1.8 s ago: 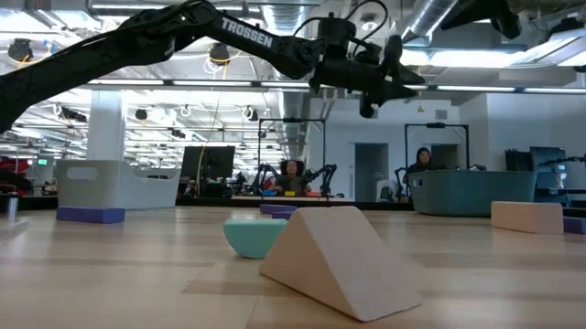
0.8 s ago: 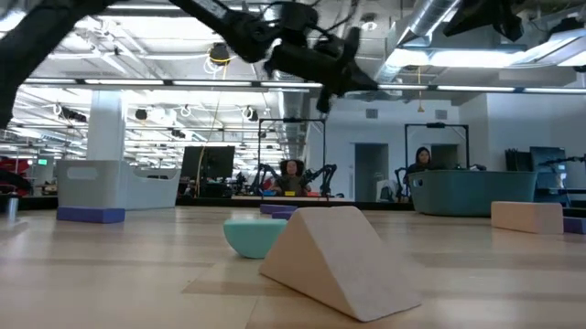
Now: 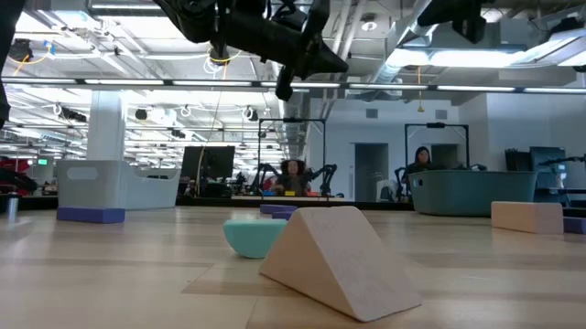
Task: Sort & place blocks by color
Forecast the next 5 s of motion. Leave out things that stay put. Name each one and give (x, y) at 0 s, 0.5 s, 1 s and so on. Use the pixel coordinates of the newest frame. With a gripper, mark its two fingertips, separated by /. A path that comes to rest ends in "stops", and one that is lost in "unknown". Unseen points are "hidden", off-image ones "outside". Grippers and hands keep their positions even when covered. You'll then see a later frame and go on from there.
teal half-round block: (255, 238) (255, 238) (255, 238) (255, 238) (255, 238) (255, 238) (255, 238) (244, 240) (239, 235) stops
robot's left gripper: (348, 68)/(348, 68) (349, 66)/(349, 66) (332, 61)/(332, 61) (276, 49)/(276, 49) (217, 54)/(216, 45) (246, 71)/(231, 40) (285, 191)/(273, 179) (264, 236)/(241, 234) (263, 202)/(252, 201) (275, 141)/(267, 125) (252, 209)/(238, 209)
robot's right gripper: (418, 21)/(418, 24) (426, 10)/(426, 13) (424, 11)/(424, 14) (387, 41)/(389, 45) (325, 45)/(327, 50) (368, 48)/(373, 52) outside/(386, 3) outside/(384, 2) outside outside outside

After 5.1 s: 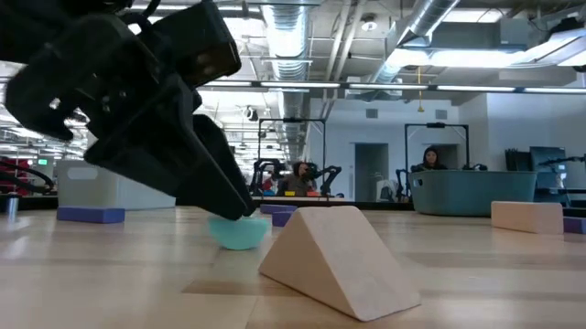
teal half-round block: (238, 232) (241, 231) (264, 228) (307, 163) (353, 83) (347, 71) (355, 54) (340, 73) (333, 87) (334, 90) (336, 93)
robot's left gripper: (251, 212)/(241, 216) (254, 235)/(237, 247) (264, 238)/(260, 241) (333, 139)/(335, 133) (363, 89)/(367, 82) (356, 75)/(360, 68) (362, 57)/(365, 54) (343, 74)/(346, 74) (338, 86)/(339, 87) (335, 89)/(338, 91) (328, 91)/(333, 94)
robot's right gripper: outside outside outside outside outside (429, 53)/(431, 55) (387, 51)/(393, 70) (343, 52)/(349, 85) (327, 69)/(332, 91) (331, 83)/(332, 88) (333, 88)/(334, 94)

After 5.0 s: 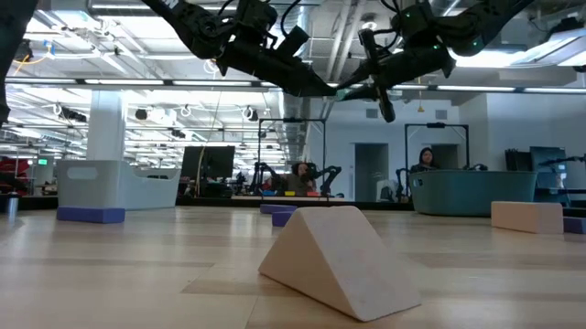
teal half-round block: (336, 93) (395, 124) (450, 162) hidden hidden hidden hidden hidden hidden hidden hidden
robot's left gripper: (328, 91)/(333, 94) (307, 96)/(316, 96) (301, 110)/(310, 109) (306, 119)/(316, 116) (331, 109)/(340, 101) (335, 91)/(341, 88) (342, 77)/(343, 77) (307, 52)/(306, 51) (289, 39)/(288, 38) outside (411, 30)/(406, 2)
robot's right gripper: (333, 88)/(334, 94) (389, 119)/(392, 123) (435, 157)/(447, 160) (429, 156)/(449, 159) (411, 135)/(425, 143) (404, 129)/(418, 137) (417, 111)/(429, 122) (368, 49)/(376, 62) (410, 65)/(415, 68) outside/(463, 2) (518, 12)/(520, 15)

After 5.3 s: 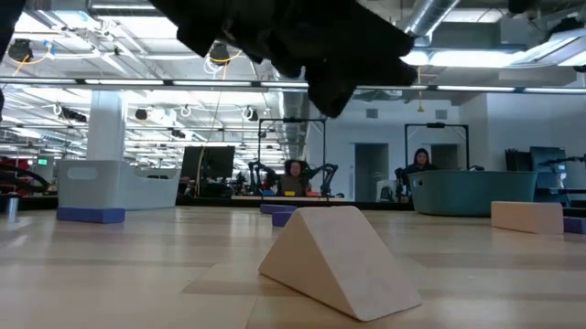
beige triangular block: (338, 262) (338, 262) (338, 262) (338, 262) (338, 262) (338, 262) (348, 255) (302, 149) (210, 148) (146, 163) hidden
robot's left gripper: (415, 78)/(410, 52) (350, 192)/(351, 181) (335, 162)/(309, 138) (355, 159)/(335, 141) (374, 137)/(339, 120) (369, 228)/(297, 251) (356, 255)/(336, 266) (296, 152)/(306, 149) (204, 149)/(212, 151) (142, 163)/(152, 165) (134, 182)/(149, 184)
robot's right gripper: (519, 15)/(520, 18) (523, 29)/(526, 32) outside outside outside outside outside (531, 55)/(534, 60) (432, 88)/(436, 91) (414, 74)/(417, 76) (423, 94)/(423, 94)

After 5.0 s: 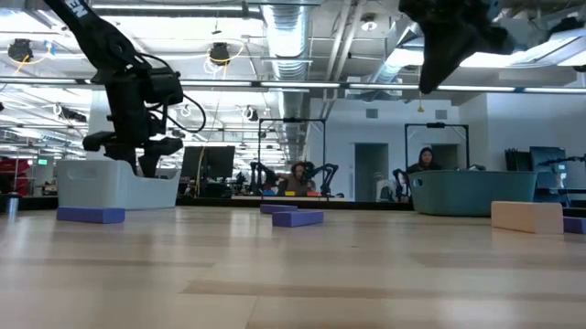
robot's left gripper: (134, 182)/(149, 184) (198, 140)/(212, 134) (265, 64)/(270, 45) (282, 60)/(279, 26) (310, 37)/(309, 1) (318, 70)/(324, 45) (314, 82)/(319, 59) (307, 93)/(310, 71) (307, 93)/(310, 71) (307, 94)/(309, 72) (304, 81)/(311, 54)
robot's right gripper: (423, 94)/(423, 94) (468, 76)/(468, 77) outside outside outside outside outside outside outside outside outside

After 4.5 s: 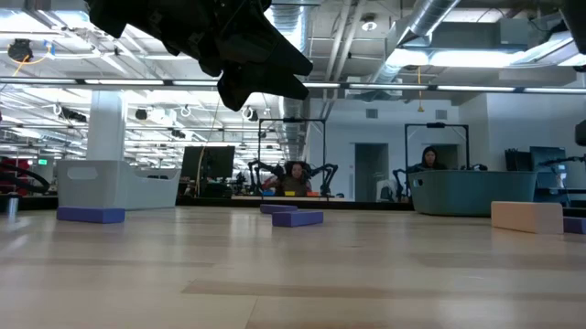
beige rounded block: hidden hidden hidden (336, 17) (327, 10) (323, 33) (254, 117) (142, 151) hidden hidden hidden
robot's left gripper: (307, 94)/(309, 72) (304, 81)/(311, 54) (307, 49)/(310, 0) (325, 32)/outside (344, 20)/outside (337, 48)/(336, 28) (256, 131)/(262, 121) (142, 158)/(152, 158) (129, 172)/(148, 176) (171, 158)/(189, 157) (211, 144)/(228, 138)
robot's right gripper: outside outside (399, 41)/(397, 53) (340, 15)/(341, 23) (331, 4)/(332, 9) (337, 14)/(340, 22) (403, 88)/(412, 94) (457, 126)/(470, 127) (477, 148)/(502, 146) (488, 172)/(518, 176) (502, 195)/(537, 204)

